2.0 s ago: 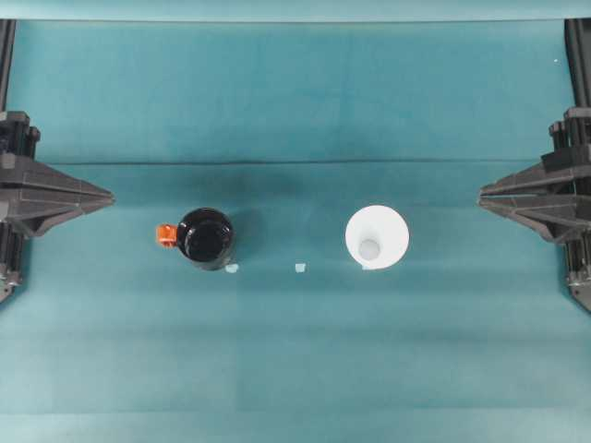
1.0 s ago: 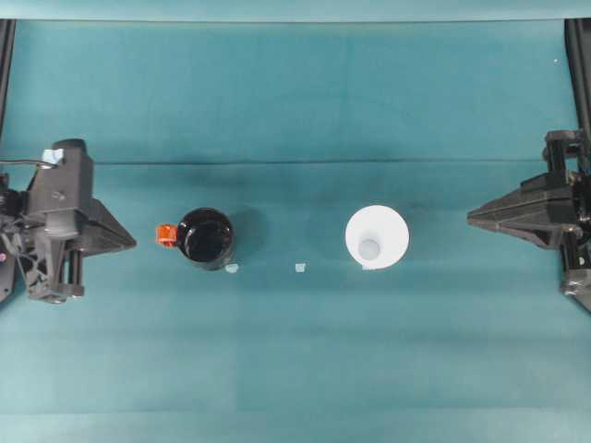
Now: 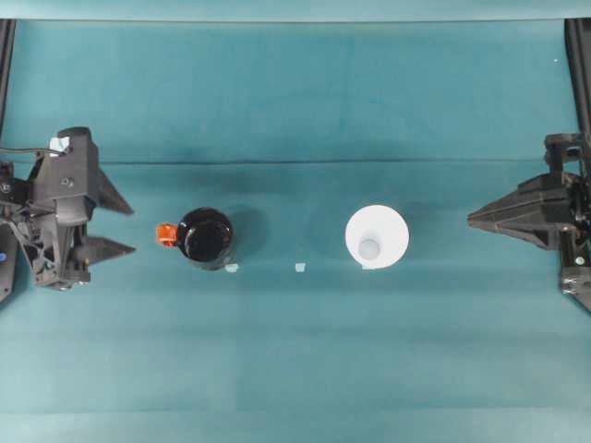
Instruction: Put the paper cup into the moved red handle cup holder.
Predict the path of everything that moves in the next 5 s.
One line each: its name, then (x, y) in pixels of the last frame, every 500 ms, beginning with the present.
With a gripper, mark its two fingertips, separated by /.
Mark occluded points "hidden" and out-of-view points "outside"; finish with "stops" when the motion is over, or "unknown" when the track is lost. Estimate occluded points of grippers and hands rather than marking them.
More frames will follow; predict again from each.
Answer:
black cup holder with red handle: (202, 238) (202, 238) (202, 238) (202, 238) (202, 238) (205, 234) (208, 225) (222, 213) (245, 221) (265, 230) (285, 238)
robot's left gripper: (141, 210)/(142, 253) (152, 209)/(154, 265) (176, 204)/(178, 259) (181, 208)/(182, 262) (183, 209)/(184, 261) (183, 229)/(184, 245) (189, 222)/(189, 239) (186, 201)/(186, 219) (245, 211)/(245, 230) (266, 220)/(266, 238) (263, 232)/(264, 249)

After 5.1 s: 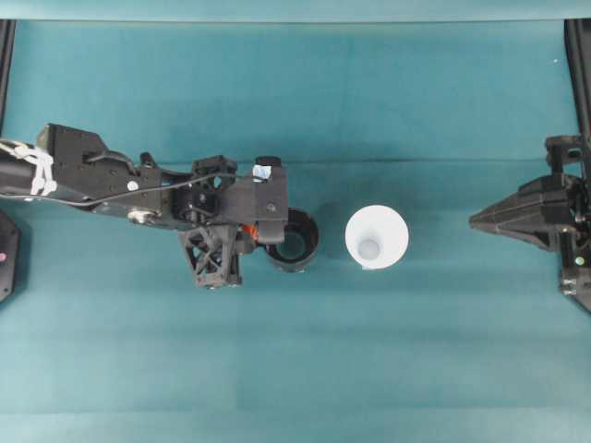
robot's left gripper: (264, 233)/(264, 250) (266, 240)/(266, 256) (270, 241)/(270, 257) (273, 240)/(273, 260) (274, 223)/(274, 276) (220, 212)/(216, 272) (187, 209)/(181, 270) stops
robot's right gripper: (474, 221)/(474, 221) (474, 221)/(474, 221) (474, 221)/(474, 221) (474, 221)/(474, 221) (474, 221)/(474, 221) (475, 222)/(475, 222) (472, 189)/(473, 186) (435, 222)/(461, 172) (390, 230)/(422, 184) (381, 227)/(419, 188) (376, 233)/(414, 195)

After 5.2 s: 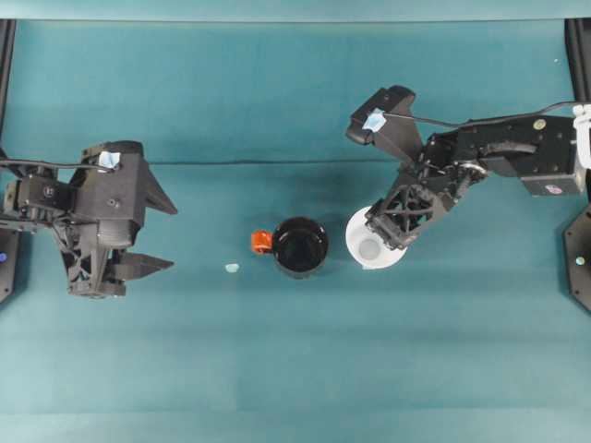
white paper cup: (377, 237) (376, 235) (375, 233) (368, 218) (335, 213) (310, 218) (299, 237) (301, 242) stops
robot's right gripper: (376, 232)/(412, 196) (387, 218)/(388, 217) (387, 219)/(387, 219) (378, 201)/(378, 201) (341, 185)/(341, 184) (314, 195)/(314, 195) (306, 214)/(306, 214) (310, 219)/(310, 219) (309, 220)/(310, 218) (294, 247)/(325, 201) (298, 243)/(326, 196)

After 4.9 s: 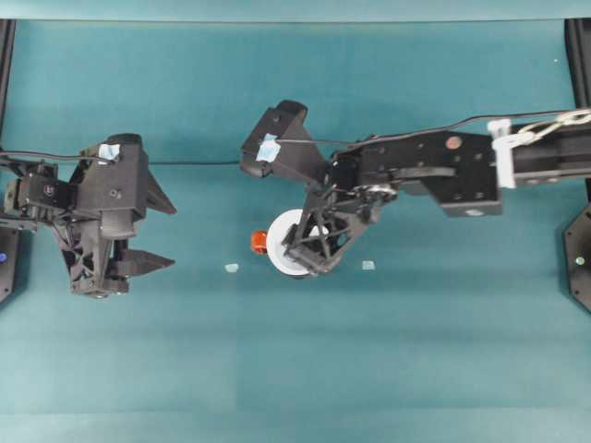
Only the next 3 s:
robot's right gripper: (297, 246)/(326, 201) (313, 249)/(336, 196) (320, 256)/(337, 199) stops

